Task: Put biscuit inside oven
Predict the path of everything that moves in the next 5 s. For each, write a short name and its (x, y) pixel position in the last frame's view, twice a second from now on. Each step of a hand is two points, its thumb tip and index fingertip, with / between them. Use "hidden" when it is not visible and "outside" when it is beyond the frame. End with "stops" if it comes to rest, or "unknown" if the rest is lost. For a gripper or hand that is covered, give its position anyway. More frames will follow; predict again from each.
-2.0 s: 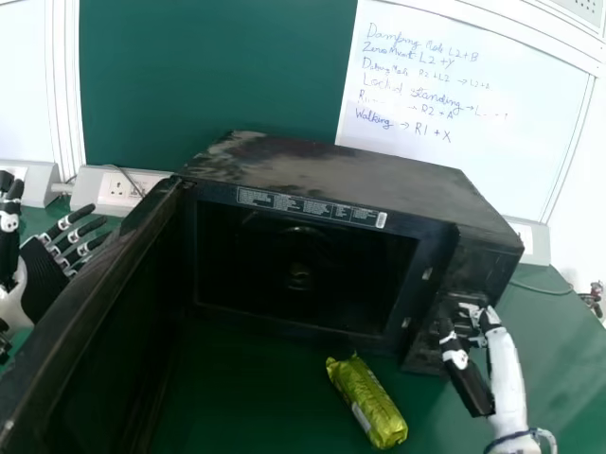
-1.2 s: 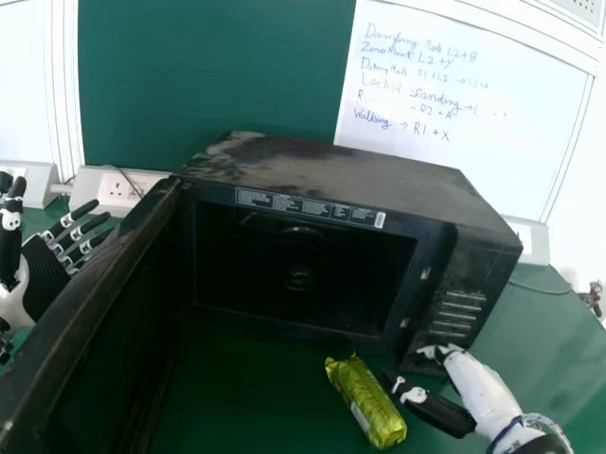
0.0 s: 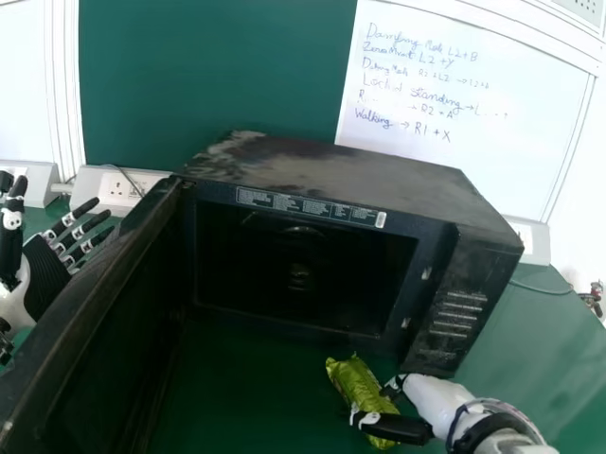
green biscuit packet: (366, 401) (366, 401) (366, 401) (366, 401) (366, 401) (366, 401) (365, 401) (364, 401) (362, 401) (358, 401) (347, 399)
right robot hand: (341, 413)/(377, 395) (318, 412)/(358, 398) (311, 410)/(350, 393) (335, 398)/(383, 380) (345, 411)/(393, 389) (341, 421)/(391, 391) (334, 428)/(385, 400) (330, 432)/(380, 402) (326, 437)/(378, 405) (323, 441)/(374, 406) (310, 438)/(357, 393)

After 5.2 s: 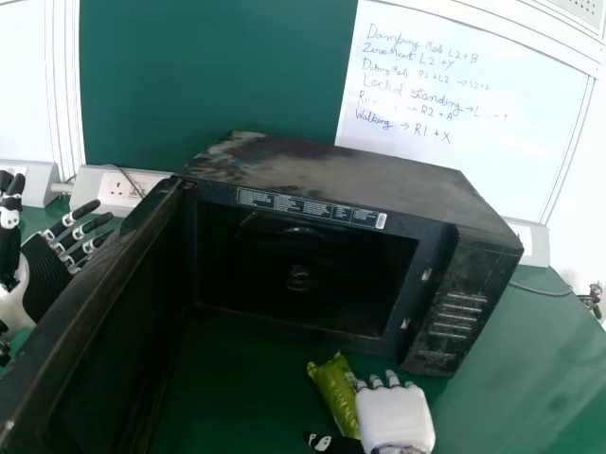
green biscuit packet: (341, 397) (335, 398) (330, 399) (324, 411) (320, 420) (319, 419) (320, 414) (319, 414) (318, 414) (310, 413) (308, 395)
right robot hand: (303, 435)/(347, 385) (296, 427)/(339, 386) (289, 419)/(332, 387) (293, 424)/(329, 398) (297, 427)/(328, 403) (300, 423)/(328, 397) (300, 415)/(329, 394) (297, 413)/(328, 395) (294, 411)/(328, 393) (283, 408)/(317, 389) (282, 388)/(316, 368)

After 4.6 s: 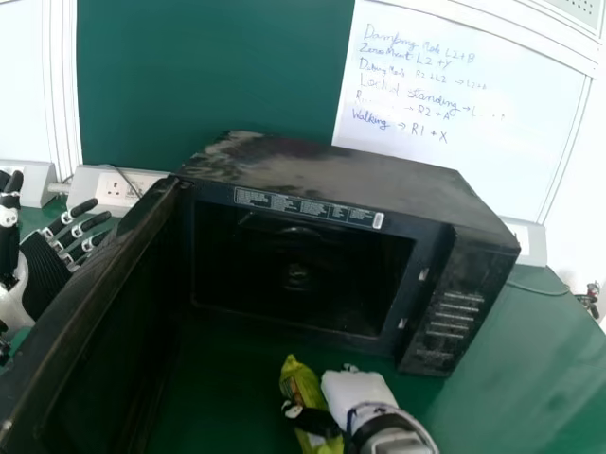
green biscuit packet: (310, 411) (308, 392) (306, 372) (302, 346) (289, 323) (278, 299) (266, 281) (253, 266) (270, 280) (294, 288) (301, 283)
right robot hand: (283, 405)/(317, 386) (282, 383)/(316, 364) (279, 361)/(314, 341) (274, 334)/(310, 316) (262, 313)/(297, 293) (251, 288)/(285, 270) (240, 270)/(274, 253) (228, 255)/(261, 240) (247, 268)/(279, 257) (274, 274)/(304, 266) (282, 269)/(311, 261)

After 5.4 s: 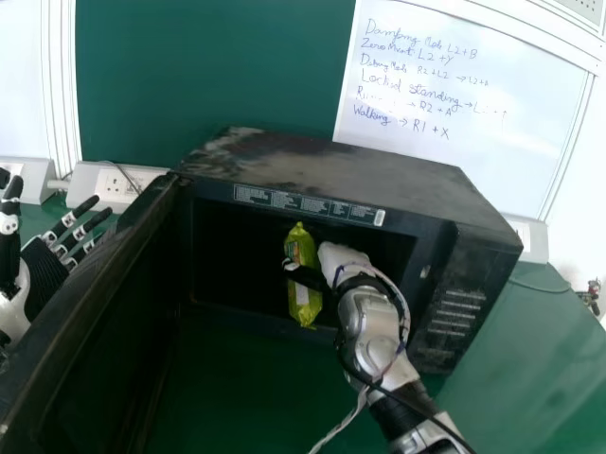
green biscuit packet: (303, 276) (304, 280) (306, 278) (310, 275) (317, 271) (321, 268) (321, 268) (318, 270) (316, 273) (313, 275) (311, 276)
right robot hand: (284, 262)/(313, 255) (285, 268)/(314, 261) (287, 267)/(316, 260) (292, 264)/(319, 259) (299, 261)/(325, 255) (303, 258)/(330, 252) (302, 259)/(330, 250) (300, 259)/(331, 247) (303, 250)/(331, 242) (306, 242)/(332, 237) (306, 253)/(330, 247)

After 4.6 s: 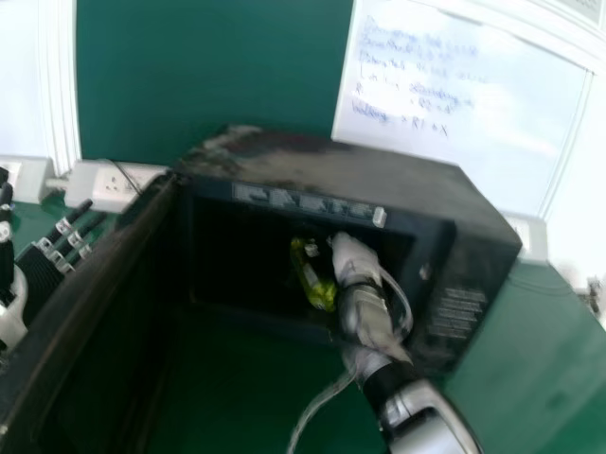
black microwave door: (106, 342) (106, 342) (106, 342) (106, 342) (106, 342) (106, 342) (109, 343) (125, 347) (157, 354) (246, 329) (302, 305)
left robot hand: (8, 185)/(91, 202) (9, 186)/(91, 203) (10, 187)/(91, 204) (11, 187)/(91, 205) (13, 188)/(89, 208) (15, 189)/(88, 210) (20, 190)/(91, 213) (41, 191)/(118, 219) (62, 194)/(143, 225) (75, 197)/(160, 230) (88, 201)/(173, 234)
right robot hand: (307, 240)/(332, 236) (306, 256)/(330, 250) (306, 271)/(327, 263) (305, 287)/(324, 276) (349, 300)/(363, 288) (393, 314)/(402, 299) (434, 322)/(437, 308) (460, 311)/(460, 306) (480, 302)/(478, 305) (490, 305)/(483, 305) (497, 306)/(488, 305)

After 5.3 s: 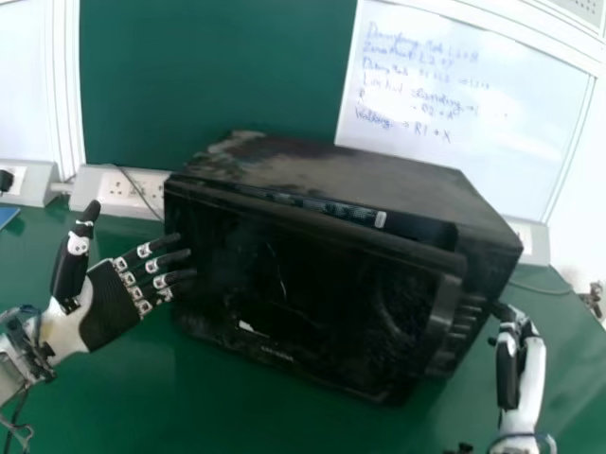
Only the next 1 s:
black microwave door: (306, 291) (304, 282) (304, 274)
left robot hand: (96, 202)/(179, 236) (147, 211)/(213, 247) (157, 209)/(219, 244)

